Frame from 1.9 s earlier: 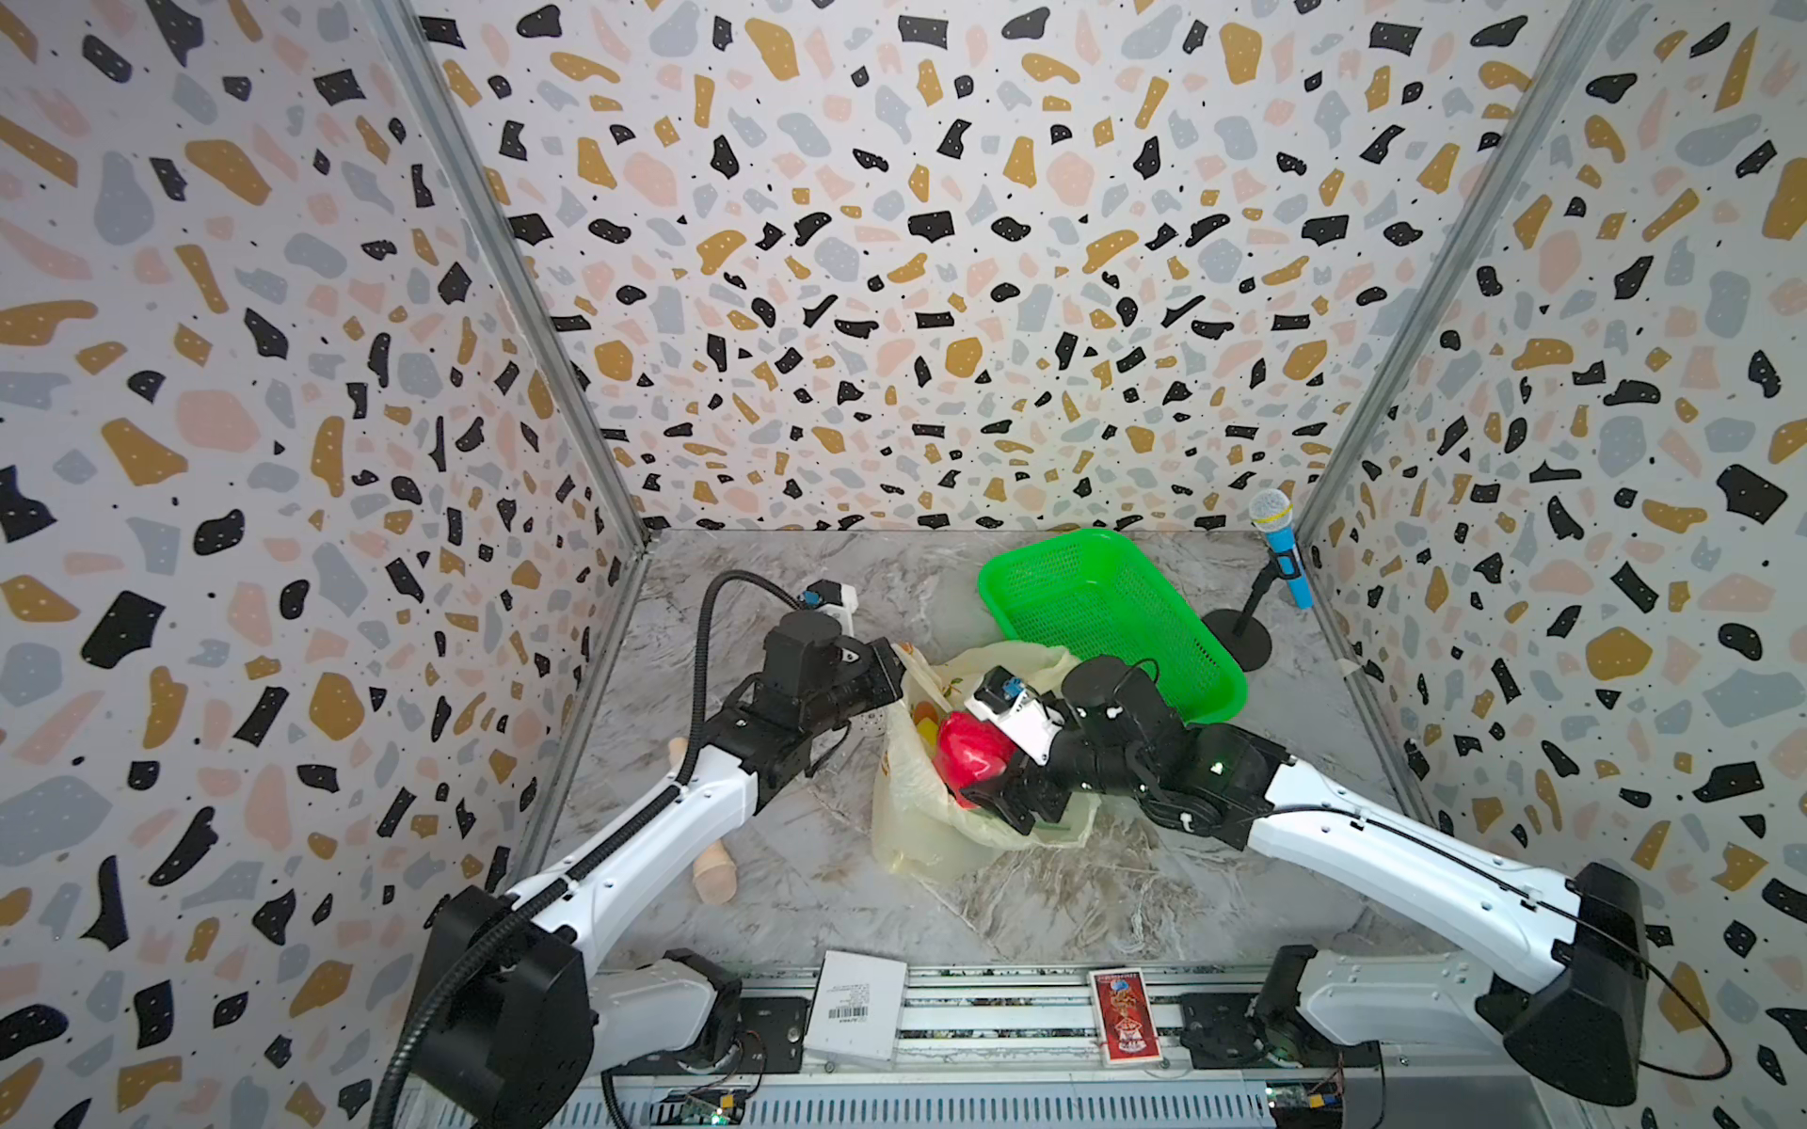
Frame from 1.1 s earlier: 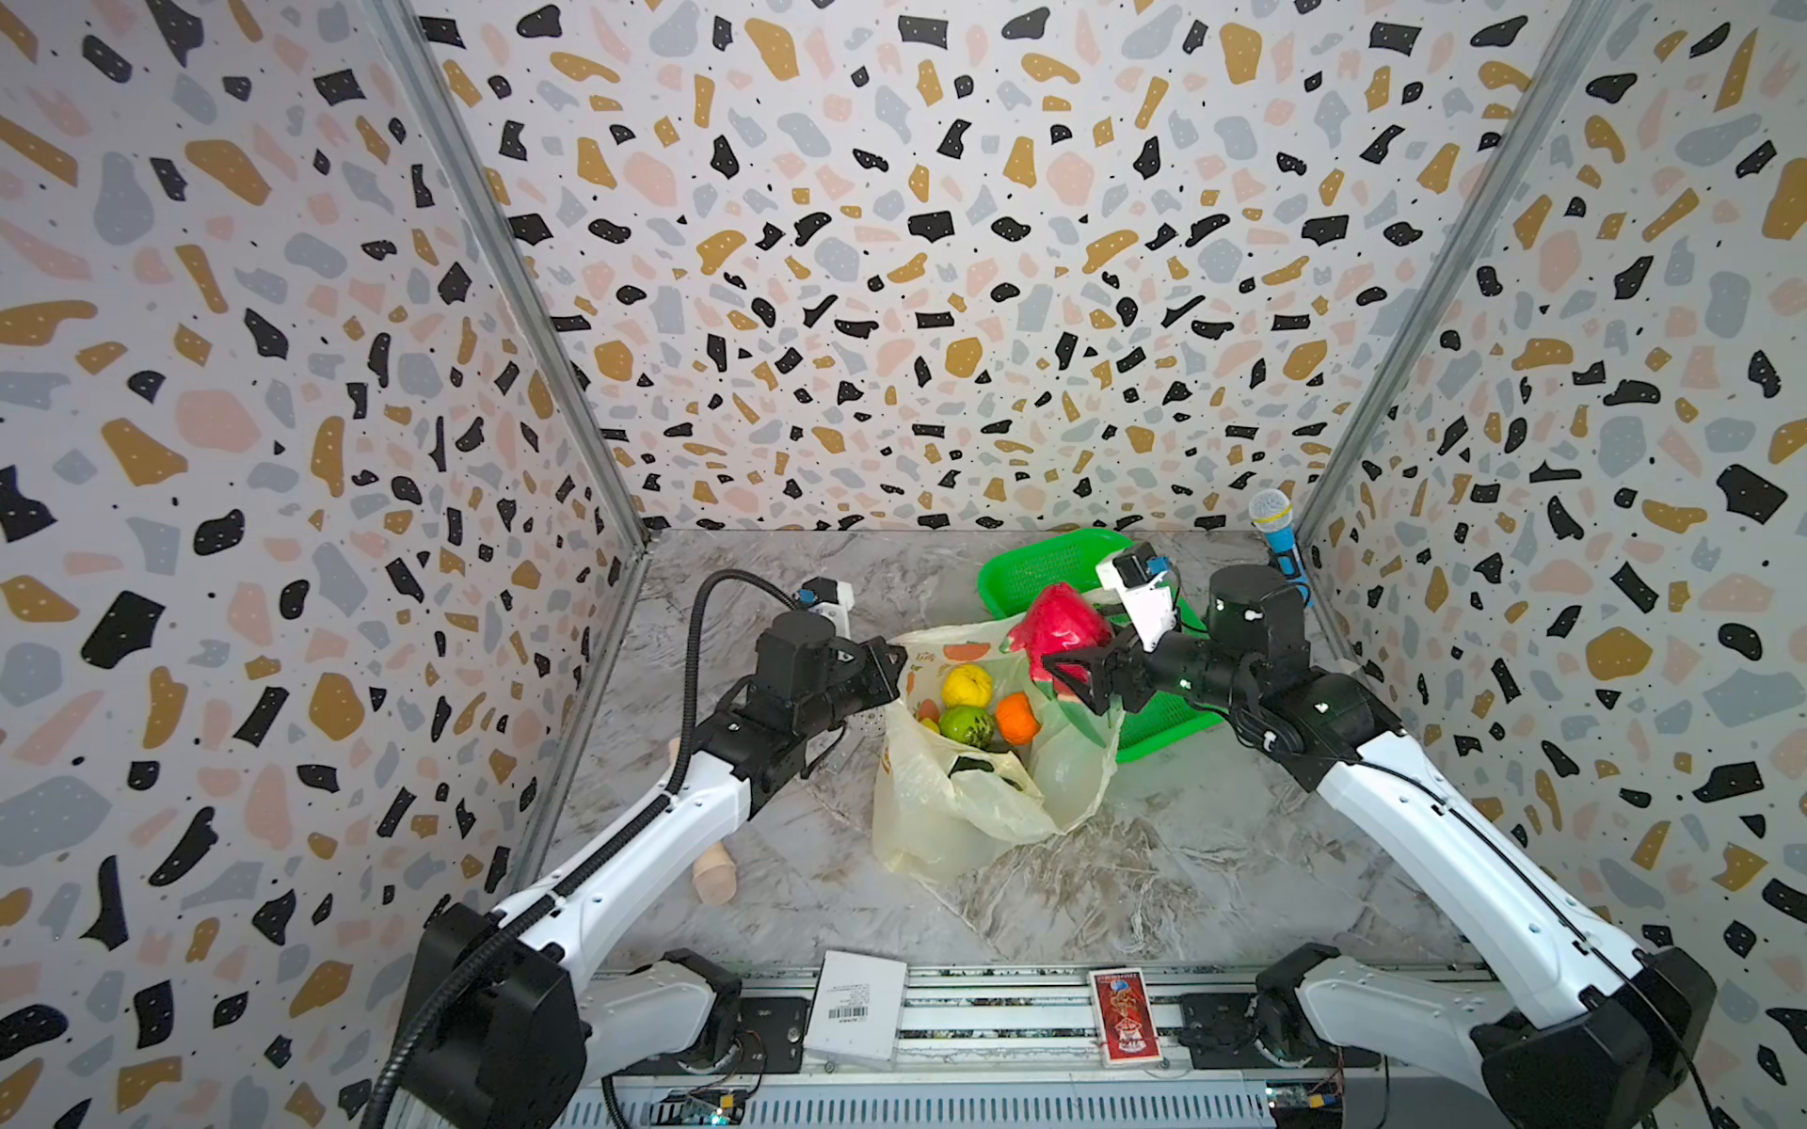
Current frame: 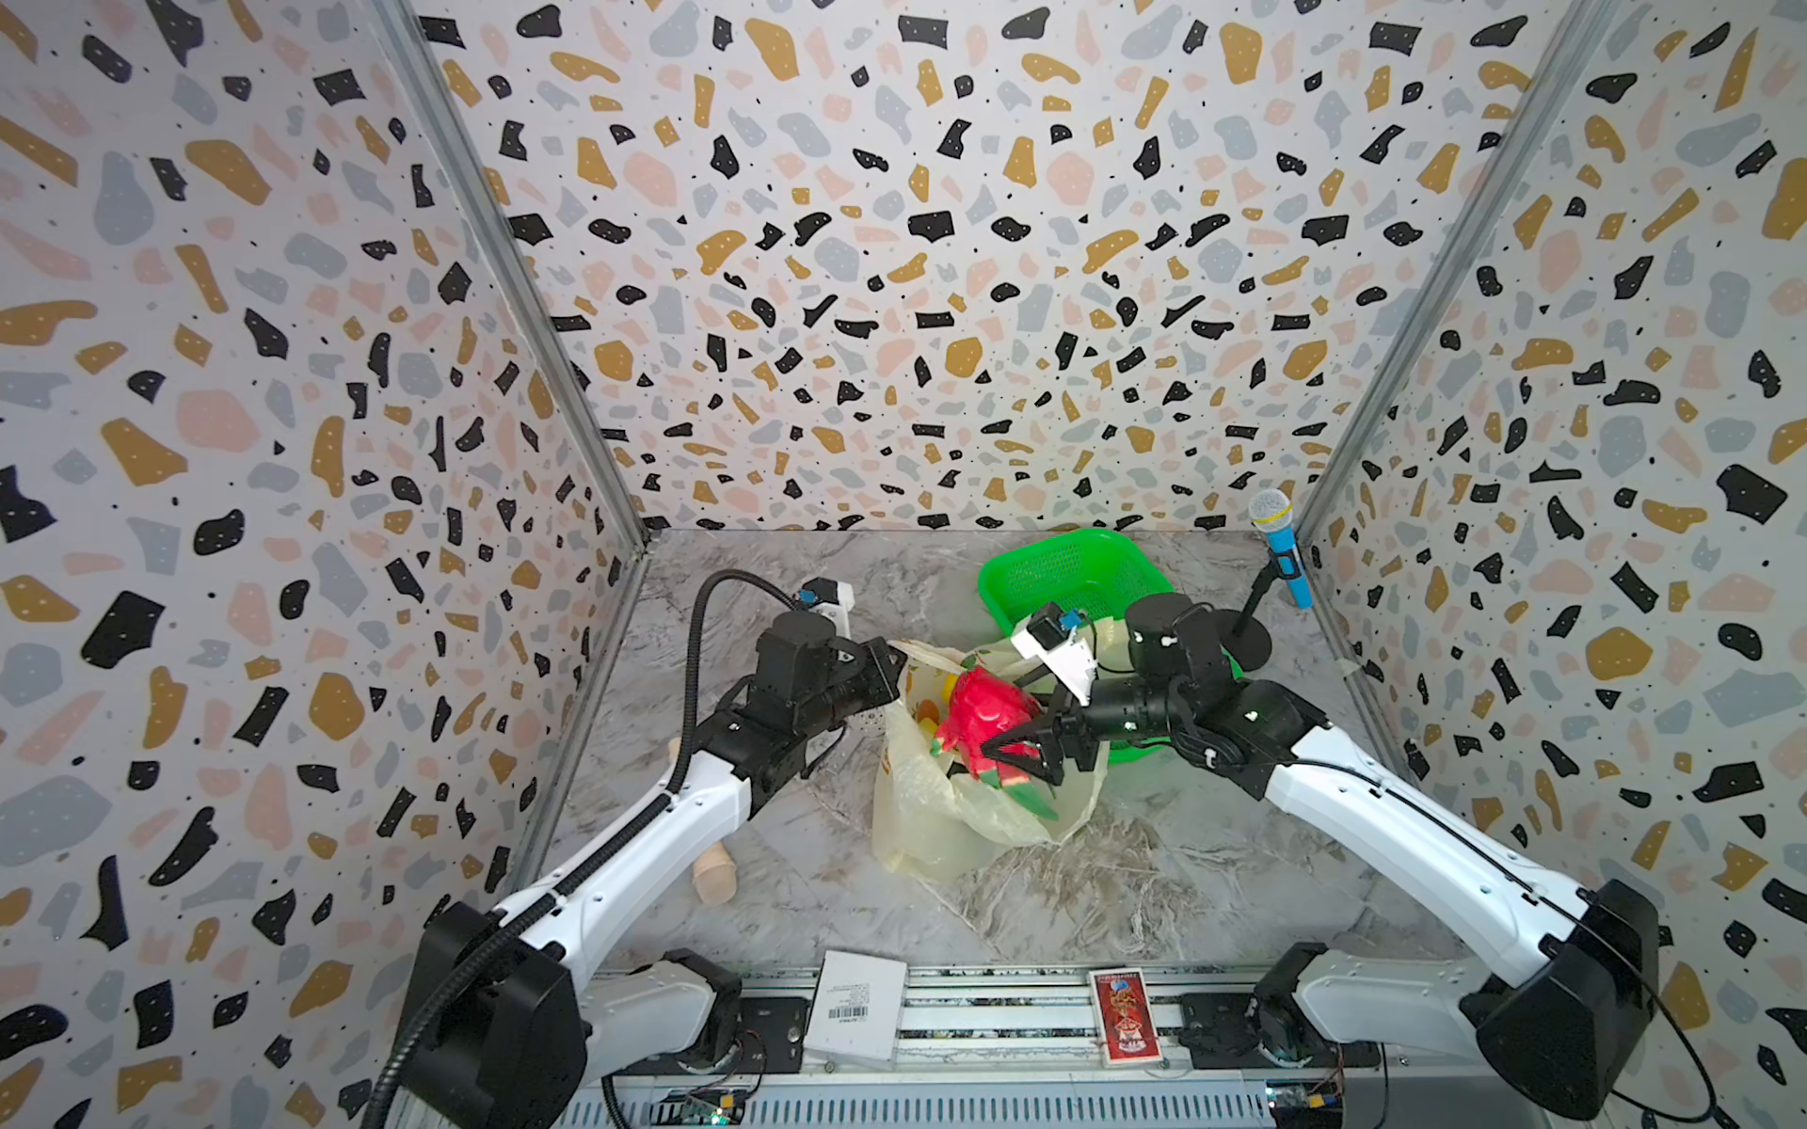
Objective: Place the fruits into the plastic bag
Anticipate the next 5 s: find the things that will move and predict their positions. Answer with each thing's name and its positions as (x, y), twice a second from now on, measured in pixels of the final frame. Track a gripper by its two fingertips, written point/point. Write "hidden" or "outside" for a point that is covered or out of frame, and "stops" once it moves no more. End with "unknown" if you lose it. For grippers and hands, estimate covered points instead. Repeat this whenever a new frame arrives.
red dragon fruit: (988, 720) (999, 706) (972, 698) (998, 672) (1021, 716) (1024, 734) (1028, 730) (1031, 734) (1031, 739) (1023, 734) (1004, 721)
yellow fruit: (935, 720) (960, 689) hidden (955, 697) (961, 695) (963, 694) (963, 694) (961, 700) (960, 707) (954, 710) (940, 713)
robot's right gripper: (983, 744)/(1003, 694) (986, 722)/(1026, 683) (960, 713)/(1005, 675) (990, 677)/(1032, 639) (974, 712)/(1021, 676) (973, 706)/(1016, 664) (1035, 779)/(1076, 742) (1083, 794)/(1127, 771) (1096, 790)/(1144, 782) (1112, 795)/(1134, 796) (1095, 799)/(1102, 799)

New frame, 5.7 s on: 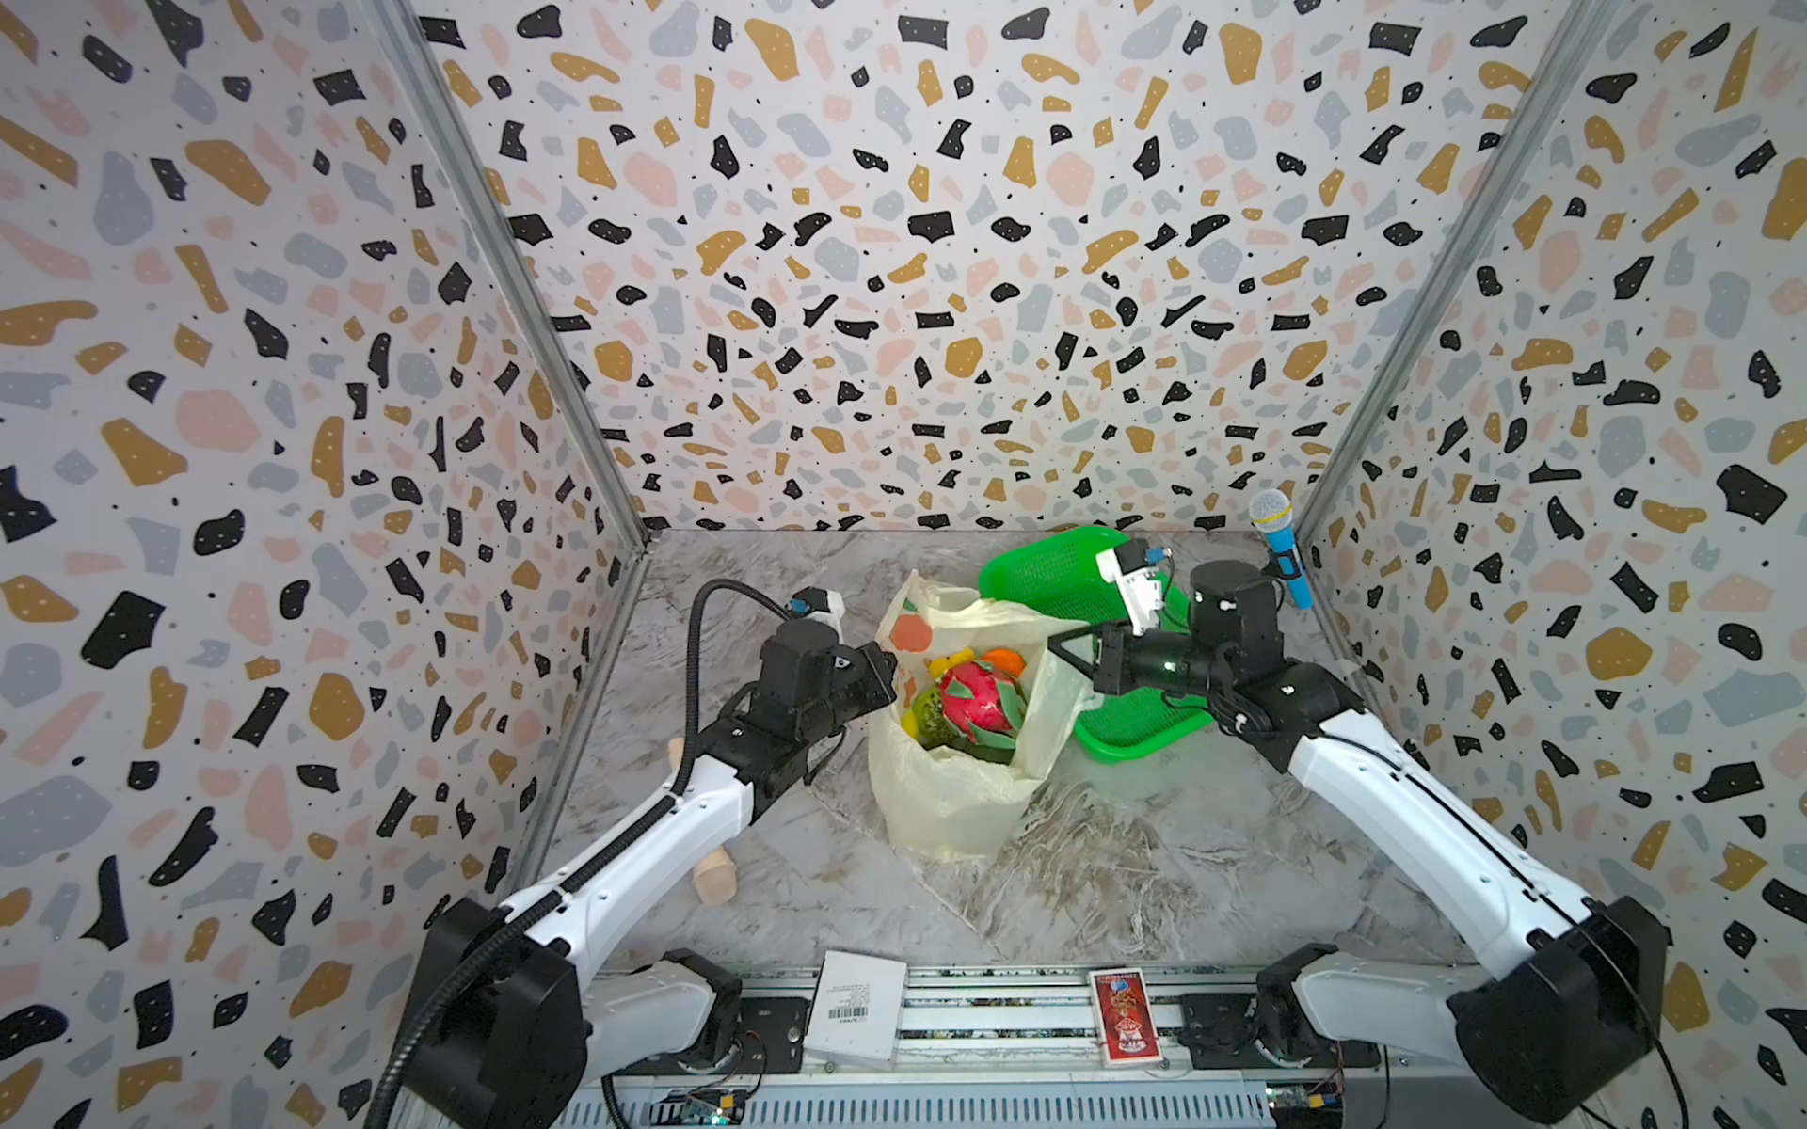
red dragon fruit: (977, 703) (975, 675) (979, 655) (982, 653) (982, 652) (982, 652) hidden hidden hidden hidden hidden
pale yellow plastic bag: (971, 720) (973, 690) (979, 674) (977, 677) (971, 677) (968, 676) (961, 661) (972, 669) stops
green plastic basket: (1115, 641) (1117, 641) (1121, 639) (1127, 636) (1129, 635) (1130, 635) (1133, 635) (1144, 629) stops
yellow fruit: (920, 717) hidden (929, 644) (926, 642) (923, 641) (923, 641) hidden (923, 632) stops
orange fruit: (999, 666) (968, 630) (959, 614) stops
green fruit: (937, 723) hidden hidden hidden (918, 666) (918, 666) hidden (909, 644) stops
robot's left gripper: (894, 656)/(894, 656) (896, 588)/(896, 588) (917, 643)/(937, 634) (891, 606)/(929, 590) (828, 636)/(868, 613) (823, 652)/(862, 628) (833, 659)/(872, 636) (824, 669)/(864, 646) (704, 687)/(759, 646) (629, 714)/(694, 675) (662, 728)/(725, 696)
robot's right gripper: (1047, 642)/(1047, 642) (986, 567)/(986, 567) (1017, 589)/(1022, 589) (1050, 589)/(1089, 577) (984, 698)/(1023, 675) (994, 697)/(1007, 689) (990, 597)/(990, 597) (997, 596)/(1035, 592) (1142, 604)/(1206, 604) (1214, 701)/(1288, 721) (1199, 680)/(1272, 689)

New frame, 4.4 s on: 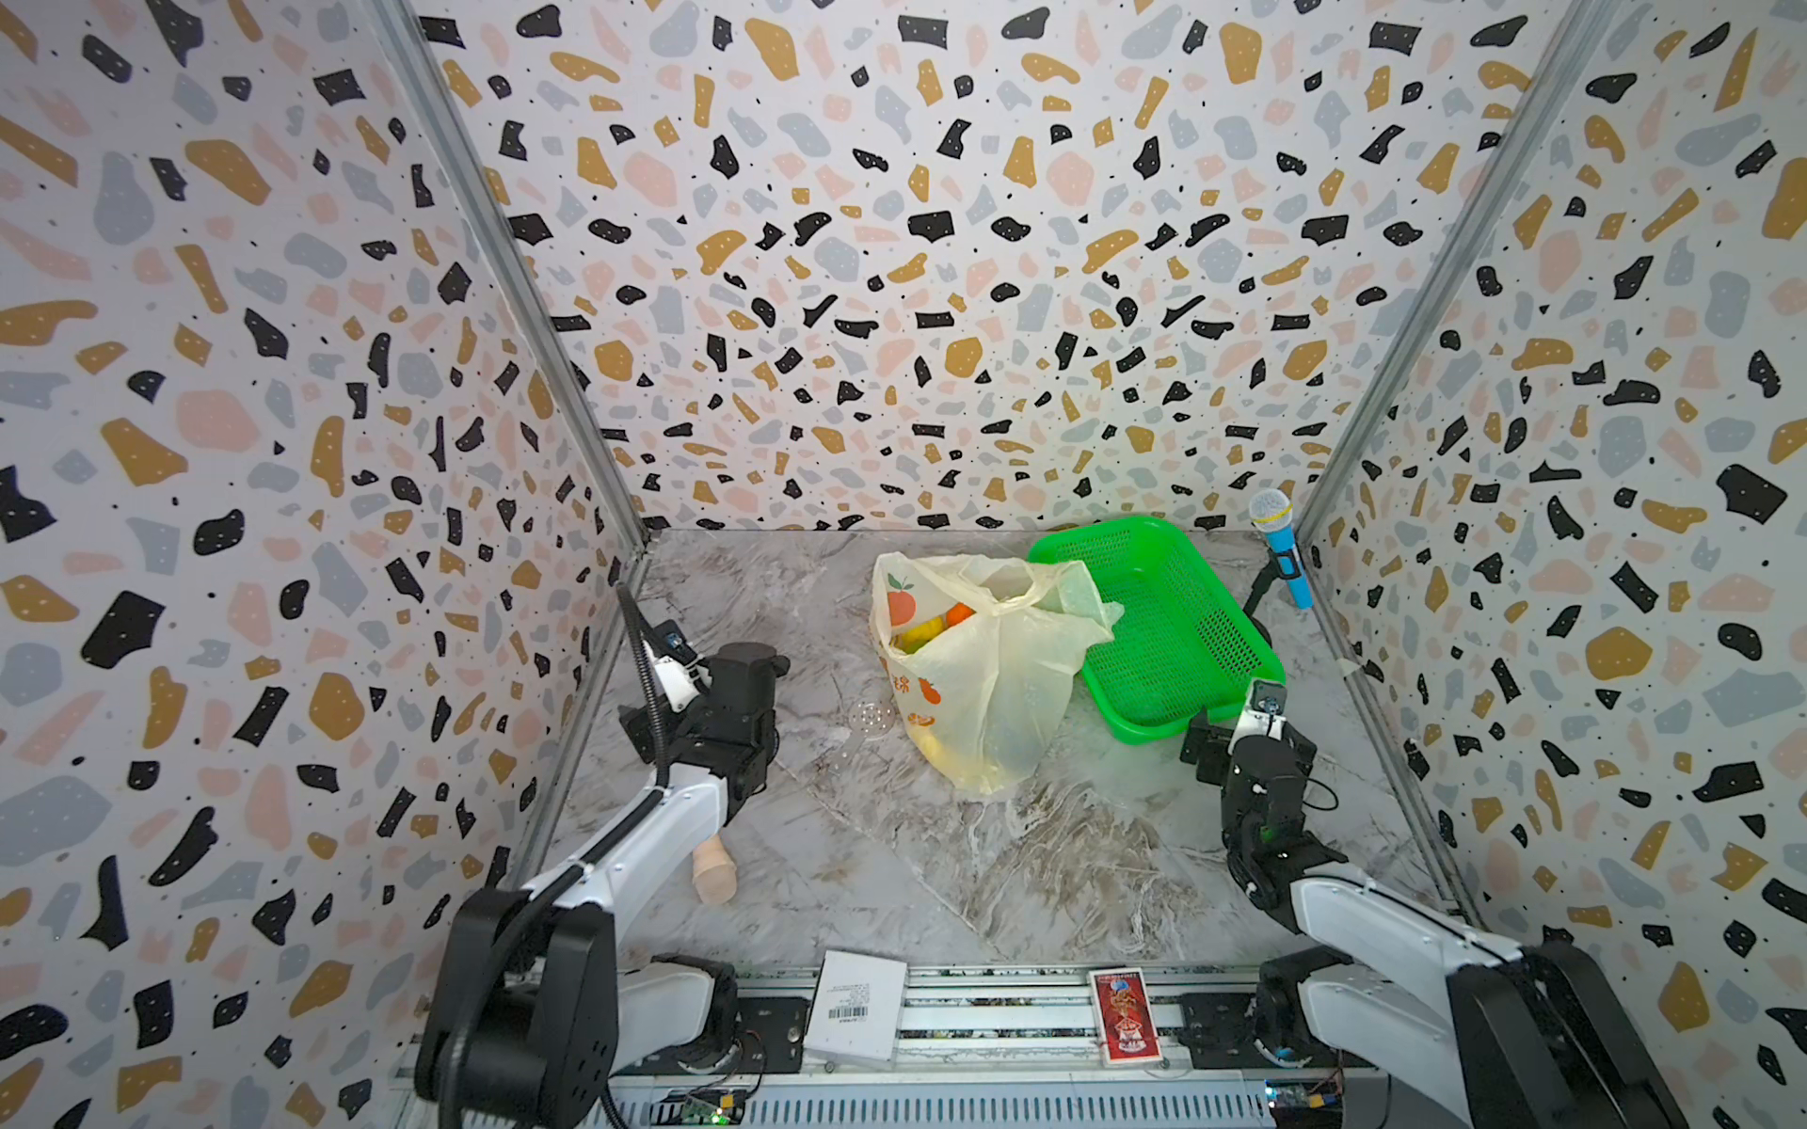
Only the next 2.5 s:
robot's left gripper: (625, 709)/(692, 665) (657, 722)/(721, 689) (655, 694)/(723, 663) (647, 722)/(717, 697) stops
robot's right gripper: (1207, 706)/(1281, 724) (1205, 683)/(1278, 698) (1185, 677)/(1255, 677) stops

